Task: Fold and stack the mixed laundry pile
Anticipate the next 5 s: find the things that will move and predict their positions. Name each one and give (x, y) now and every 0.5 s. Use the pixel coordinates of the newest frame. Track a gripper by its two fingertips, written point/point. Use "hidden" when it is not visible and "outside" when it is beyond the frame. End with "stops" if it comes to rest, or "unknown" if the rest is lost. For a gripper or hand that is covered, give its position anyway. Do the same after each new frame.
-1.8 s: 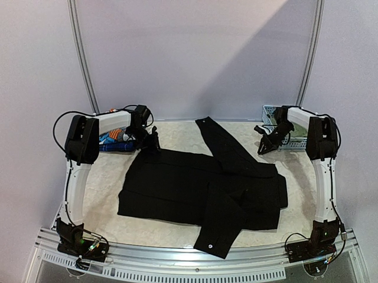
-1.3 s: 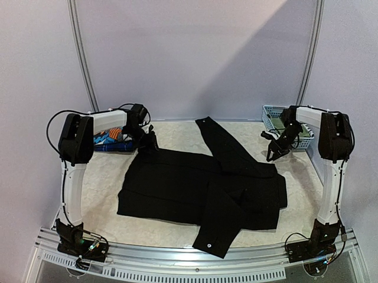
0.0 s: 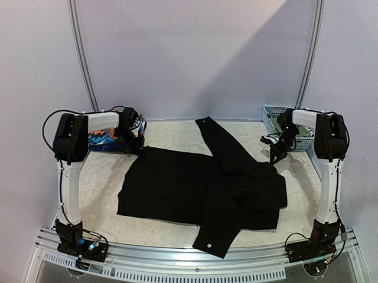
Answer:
black long-sleeved shirt: (206, 188) (206, 189) (206, 189) (206, 189) (206, 188) (204, 176) stops
robot's left gripper: (141, 155)/(141, 155) (140, 157)/(140, 157) (140, 157)/(140, 157) (139, 158)/(139, 158) (138, 158)/(138, 158) (141, 144)/(142, 143) (156, 122)/(166, 122) (186, 209)/(195, 216) (190, 222)/(201, 227) (204, 224)/(211, 227) (213, 217)/(213, 217)
robot's right gripper: (271, 164)/(272, 163) (270, 162)/(275, 160) (269, 162)/(274, 161) (267, 164)/(273, 163) (268, 163)/(268, 163) (261, 154)/(265, 153) (266, 136)/(273, 133) (269, 161)/(275, 156) (264, 177)/(268, 170) stops

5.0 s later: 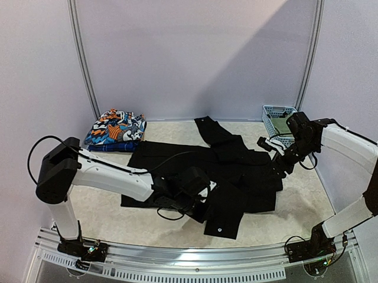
black long-sleeved shirt: (204, 177) (204, 177) (204, 177) (203, 174) (203, 173) (203, 169) stops
robot's left gripper: (213, 217)/(213, 217) (200, 211)/(211, 214) (213, 217)/(215, 218) (228, 156)/(228, 156) (224, 126)/(224, 126) (213, 107)/(213, 107) (216, 110)/(218, 109) (155, 134)/(166, 137) (128, 184)/(133, 195) (123, 196)/(126, 207) (124, 200)/(126, 210)
robot's right gripper: (265, 177)/(269, 168) (266, 177)/(270, 168) (266, 177)/(270, 168) (268, 174)/(273, 165) (269, 176)/(275, 167) (264, 190)/(269, 183) (261, 191)/(266, 186) (266, 184)/(267, 184) stops

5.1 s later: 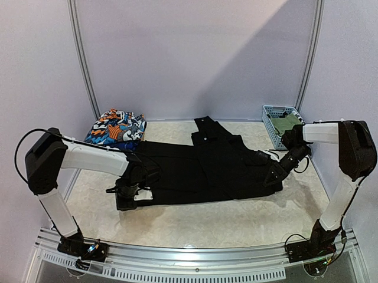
robot's left gripper: (122, 201)/(123, 211) (122, 204)/(122, 205) (123, 187)/(123, 187) (123, 172)/(123, 172) (129, 167)/(129, 167) (131, 159)/(131, 159) (130, 167)/(131, 168) (134, 171)/(134, 171) (128, 158)/(132, 164) (158, 138)/(169, 137) (184, 152)/(193, 147)
robot's right gripper: (264, 185)/(265, 185) (265, 186)/(265, 185) (265, 179)/(266, 179) (270, 172)/(271, 172) (270, 173)/(270, 173) (270, 172)/(270, 172) (273, 182)/(273, 182) (273, 188)/(273, 188) (272, 166)/(278, 165) (242, 149)/(248, 147) (234, 156)/(239, 156)

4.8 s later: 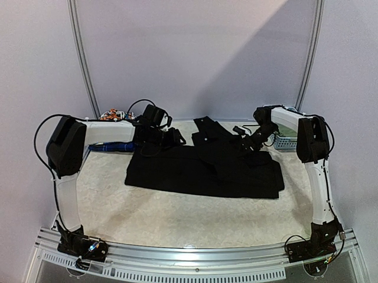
black long-sleeved shirt: (207, 166) (207, 166) (207, 165) (207, 164) (207, 165) (207, 165) (207, 166) (207, 166) (207, 166) (206, 170) (202, 181)
robot's left gripper: (176, 146)/(185, 142) (190, 158)/(198, 153) (190, 155)/(198, 151) (173, 156)/(183, 155) (149, 172)/(160, 173) (136, 187)/(148, 186) (135, 188)/(146, 187) (119, 182)/(130, 177) (127, 184)/(133, 181) (127, 187)/(127, 187) (117, 201)/(118, 201)
robot's right gripper: (238, 156)/(243, 155) (231, 151)/(232, 151) (230, 135)/(230, 135) (231, 126)/(232, 126) (243, 150)/(249, 149) (263, 180)/(267, 176) (268, 192)/(271, 188) (268, 191)/(271, 186) (268, 190)/(271, 185) (269, 191)/(271, 186) (270, 208)/(271, 203)

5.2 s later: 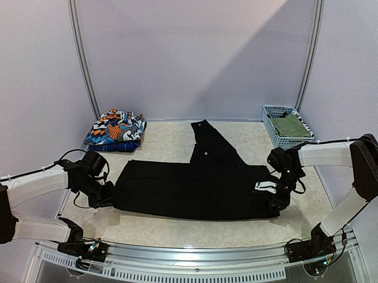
robot's left gripper: (116, 204)/(116, 204) (111, 177)/(121, 174) (164, 133)/(173, 131) (181, 146)/(189, 143) (181, 147)/(189, 143) (185, 136)/(193, 132) (192, 147)/(199, 144) (194, 164)/(202, 162) (185, 148)/(193, 146) (168, 143)/(178, 142) (161, 142)/(171, 142)
robot's right gripper: (272, 213)/(273, 208) (268, 180)/(271, 171) (235, 144)/(241, 141) (223, 153)/(230, 156) (220, 155)/(220, 155) (222, 165)/(222, 165) (232, 192)/(234, 191) (237, 190)/(243, 183) (230, 157)/(234, 142) (225, 175)/(222, 161) (222, 170)/(221, 167)

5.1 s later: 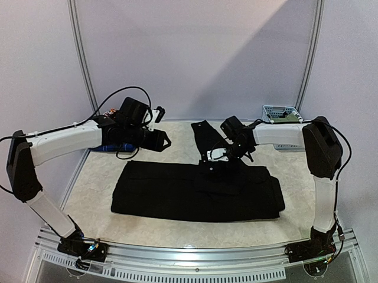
robot's left gripper: (161, 143)/(171, 144) (185, 153)/(191, 167) (198, 149)/(202, 165) (206, 144)/(211, 160) (211, 153)/(213, 165) (210, 156)/(210, 156) (200, 138)/(200, 138) (202, 135)/(202, 135) (203, 150)/(203, 150) (199, 165)/(199, 165) (181, 184)/(181, 184)
robot's right gripper: (221, 169)/(221, 166) (218, 148)/(218, 147) (222, 146)/(222, 145) (224, 154)/(224, 153) (225, 154)/(225, 153) (235, 162)/(235, 150) (254, 173)/(256, 162) (255, 177)/(258, 167) (254, 179)/(257, 169) (254, 180)/(257, 170) (253, 184)/(255, 174)

